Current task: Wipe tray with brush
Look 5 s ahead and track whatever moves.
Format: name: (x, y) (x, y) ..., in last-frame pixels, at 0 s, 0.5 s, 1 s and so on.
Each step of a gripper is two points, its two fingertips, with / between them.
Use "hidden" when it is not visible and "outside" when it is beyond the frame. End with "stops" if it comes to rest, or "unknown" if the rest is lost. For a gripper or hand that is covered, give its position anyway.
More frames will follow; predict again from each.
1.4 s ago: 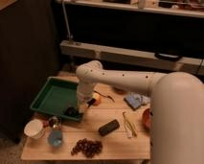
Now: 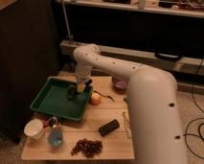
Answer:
black dish brush: (79, 89) (78, 97) (77, 104) (72, 104) (74, 96) (82, 93) (83, 98) (79, 105) (71, 100) (72, 98) (77, 97)
robot's right gripper: (76, 91)/(76, 88) (86, 97)/(85, 93) (80, 109)/(78, 105) (70, 107)/(68, 103) (71, 100)/(70, 96) (82, 94)/(81, 91) (83, 101)/(82, 97) (79, 110)/(78, 106) (70, 103)/(69, 99) (70, 97)/(68, 94) (82, 92)/(82, 88)

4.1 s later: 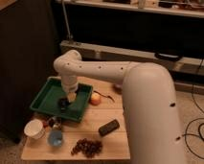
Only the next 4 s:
black dish brush: (69, 99) (73, 98) (78, 97) (82, 96) (78, 103) (67, 103) (64, 97) (73, 91) (79, 91)
robot's right gripper: (69, 102)/(67, 98) (71, 96)/(70, 92) (84, 92)/(83, 88) (82, 99)/(81, 95) (79, 108)/(77, 104) (67, 106)/(65, 102) (60, 101)/(59, 97) (72, 93)/(71, 89) (81, 95)/(80, 92)

